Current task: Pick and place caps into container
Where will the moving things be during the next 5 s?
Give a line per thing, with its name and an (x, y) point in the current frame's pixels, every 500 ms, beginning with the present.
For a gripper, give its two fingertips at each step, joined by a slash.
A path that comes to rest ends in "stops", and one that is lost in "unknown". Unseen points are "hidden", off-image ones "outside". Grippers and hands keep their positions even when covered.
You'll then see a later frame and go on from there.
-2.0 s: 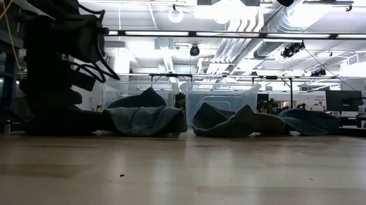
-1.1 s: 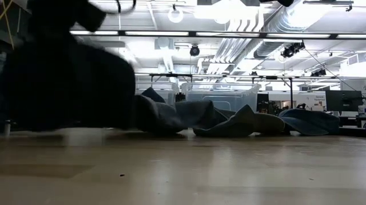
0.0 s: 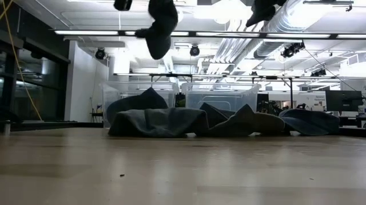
black cap: (160, 24) (172, 15) (182, 8) (188, 6) (191, 3) (193, 3) (195, 3) (195, 3) (206, 3) (223, 3) (240, 3)
robot's left gripper: outside outside outside outside outside outside outside outside outside outside (191, 10)/outside
robot's right gripper: (251, 15)/(245, 26) outside/(222, 4) outside outside outside outside outside outside (224, 1)/(224, 1) outside outside

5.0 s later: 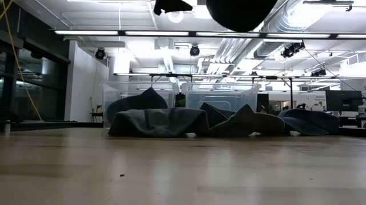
black cap: (240, 3) hidden hidden hidden hidden hidden hidden hidden hidden (201, 8) (173, 33)
robot's left gripper: (191, 10)/outside (205, 6)/outside outside outside outside outside outside outside outside (189, 1)/(189, 1) (158, 29)/(158, 29)

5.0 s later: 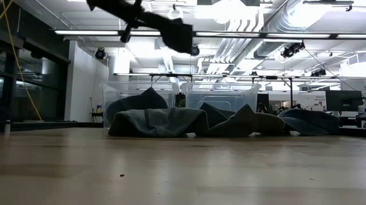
black cap: (173, 33) (157, 59) (150, 79) (150, 84) (148, 89) (144, 90) (140, 94) stops
robot's left gripper: (158, 29)/(158, 29) (146, 54)/(146, 54) (141, 69)/(141, 69) (140, 76)/(140, 76) (135, 83)/(141, 78) (123, 78)/(135, 72) (126, 69)/(129, 68) (137, 65)/(137, 65) (153, 56)/(153, 56) (153, 42)/(153, 42) (133, 35)/(133, 35)

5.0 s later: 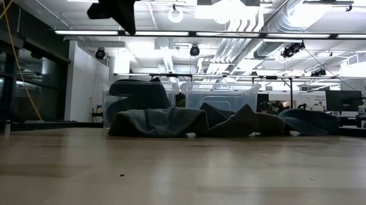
light grey cap: (158, 122) (158, 122) (158, 122) (158, 122) (159, 122) (161, 122) (162, 122) (174, 117) (168, 83) (160, 54) (165, 34)
robot's left gripper: (133, 35)/(133, 35) (110, 79)/(110, 79) (115, 87)/(115, 87) (115, 107)/(126, 98) (118, 133)/(139, 114) (125, 133)/(143, 114) (138, 127)/(146, 118) (152, 115)/(152, 115) (155, 63)/(156, 63) (145, 22)/(145, 22) outside
robot's right gripper: outside outside/(294, 1) outside/(293, 16) outside/(287, 13) outside/(288, 13) outside/(287, 13) outside/(285, 12) outside/(286, 10) outside/(278, 3) outside/(245, 5) outside/(228, 1)

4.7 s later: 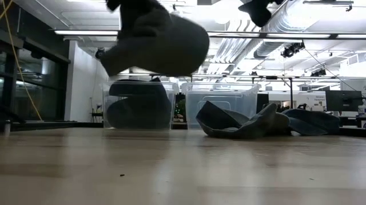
light grey cap: (157, 43) (171, 28) (184, 12) (192, 5) (196, 5) (200, 5) (204, 14) (208, 23) (211, 33) (215, 45) (215, 67)
robot's left gripper: (148, 12)/(148, 12) outside outside outside outside outside outside outside outside outside outside
robot's right gripper: outside/(238, 8) outside outside outside outside outside outside (223, 11)/(223, 11) (229, 26)/(229, 26) (233, 38)/(233, 38) (228, 65)/(228, 65)

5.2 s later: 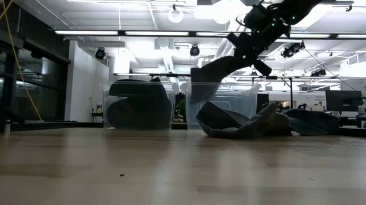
light grey cap: (214, 76) (215, 87) (217, 90) (219, 93) (221, 108) stops
robot's right gripper: (227, 72)/(227, 72) (228, 82)/(227, 82) (228, 82)/(226, 80) (234, 86)/(230, 80) (246, 81)/(244, 75) (251, 62)/(252, 60) (268, 43)/(260, 50) (290, 50)/(271, 55) (299, 77)/(275, 78) (294, 95)/(271, 95) (283, 98)/(262, 97)

